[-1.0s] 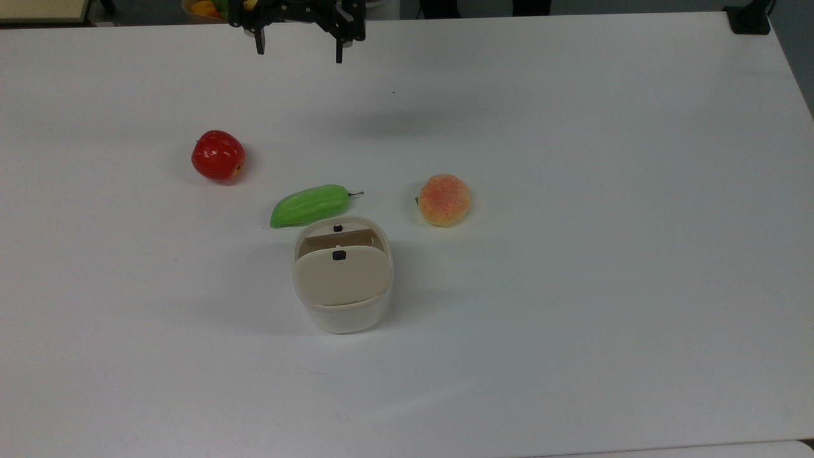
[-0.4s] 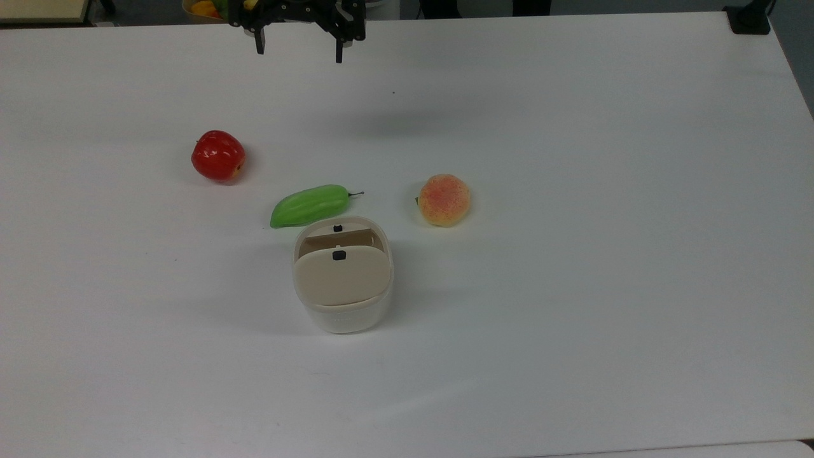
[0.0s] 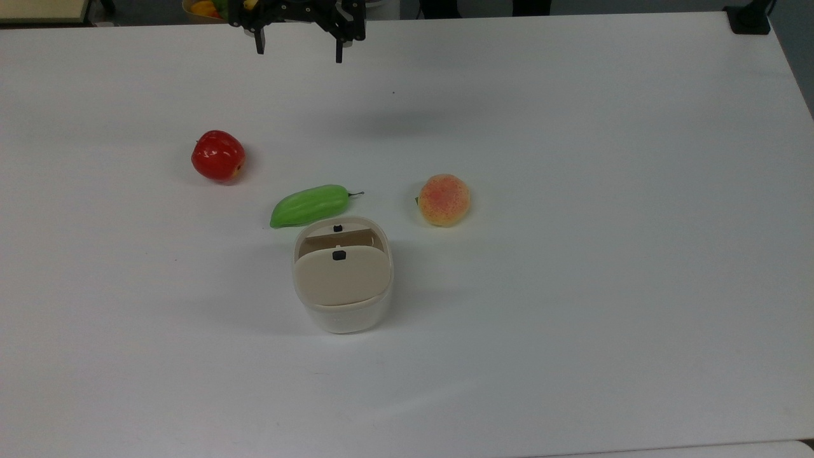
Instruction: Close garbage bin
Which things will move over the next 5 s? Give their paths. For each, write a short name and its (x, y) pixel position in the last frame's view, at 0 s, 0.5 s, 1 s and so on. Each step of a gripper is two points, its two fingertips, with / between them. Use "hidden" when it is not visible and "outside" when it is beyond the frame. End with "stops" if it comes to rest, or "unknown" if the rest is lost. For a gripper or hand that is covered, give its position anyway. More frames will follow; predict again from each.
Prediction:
gripper: (268, 58)/(338, 66) (289, 69)/(319, 72) (305, 78)/(306, 78) (304, 120)/(305, 121) (312, 185)/(313, 185) (335, 248)/(336, 248) (336, 271)/(337, 271) (334, 270)/(335, 270) (338, 243)/(339, 243) stops

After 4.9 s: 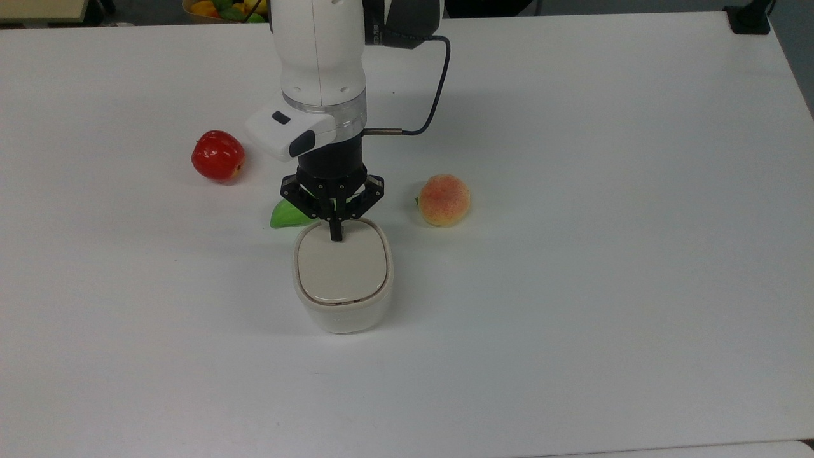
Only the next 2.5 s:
gripper: (339, 245)/(340, 245) (339, 246)/(340, 246) (339, 243)/(339, 243) (333, 158)/(334, 158) (312, 61)/(312, 61) (267, 30)/(293, 34)

